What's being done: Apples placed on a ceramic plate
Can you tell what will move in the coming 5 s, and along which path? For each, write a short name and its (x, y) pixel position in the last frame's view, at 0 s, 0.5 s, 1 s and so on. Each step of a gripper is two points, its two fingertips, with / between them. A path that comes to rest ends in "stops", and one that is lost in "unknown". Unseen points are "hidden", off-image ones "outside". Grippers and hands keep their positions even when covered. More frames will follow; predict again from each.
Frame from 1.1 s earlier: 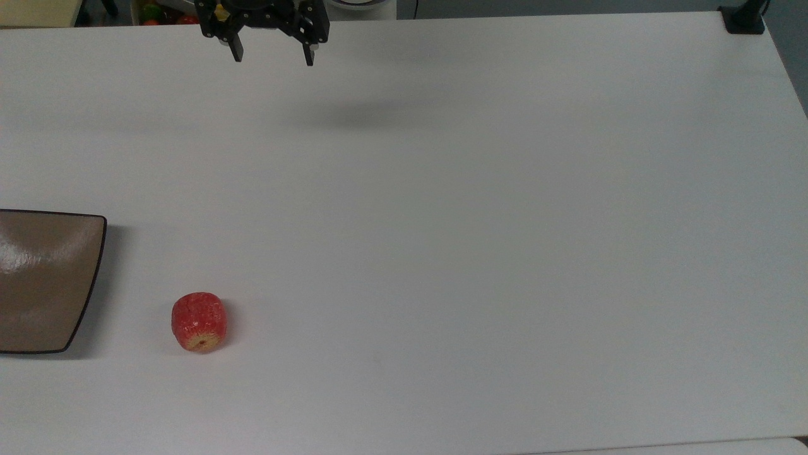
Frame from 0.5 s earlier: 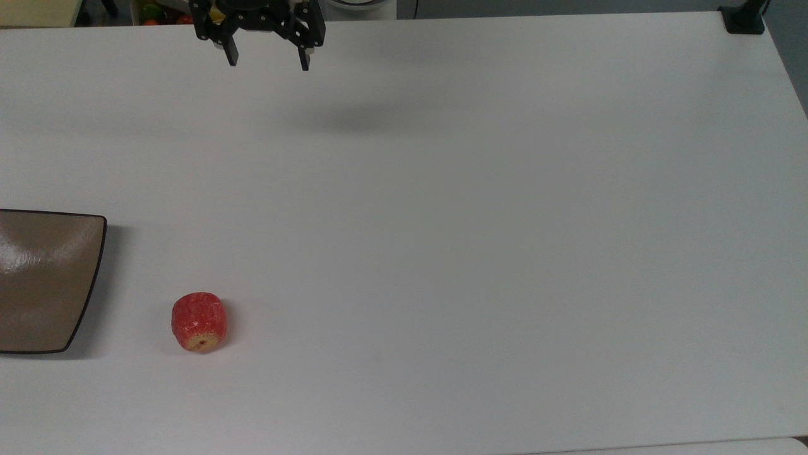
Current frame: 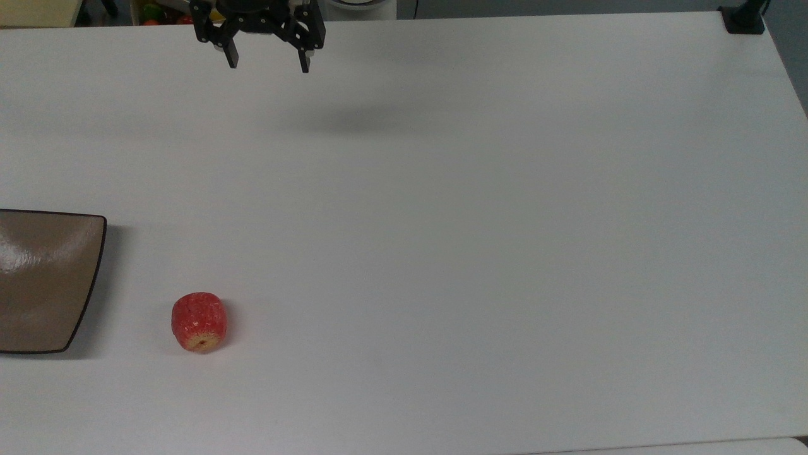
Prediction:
red apple: (199, 322) (199, 322) (199, 322) (199, 322) (199, 322) (199, 322) (199, 322) (201, 323) (205, 324) (197, 324) (135, 313)
gripper: (237, 64)/(303, 69) (240, 104)/(304, 109) (232, 163)/(295, 170) (183, 220)/(248, 225) (163, 245)/(228, 248) (159, 263)/(225, 266) (158, 292)/(224, 294) (173, 315)/(238, 315) (176, 323)/(235, 321) (179, 325)/(227, 324) (110, 311)/(163, 314)

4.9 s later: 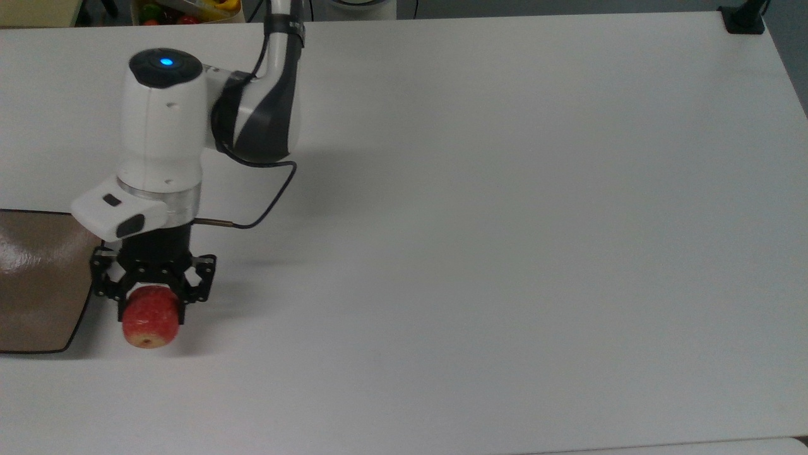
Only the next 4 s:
red apple: (150, 317) (66, 291) (30, 278) (27, 279) (37, 274) (21, 271) (16, 271) stops
gripper: (130, 317)/(183, 319) (16, 278)/(70, 289) (5, 271)/(61, 284) outside/(68, 281) outside/(72, 282) (99, 196)/(161, 204) (166, 138)/(225, 141) (225, 74)/(288, 80) (253, 63)/(318, 68)

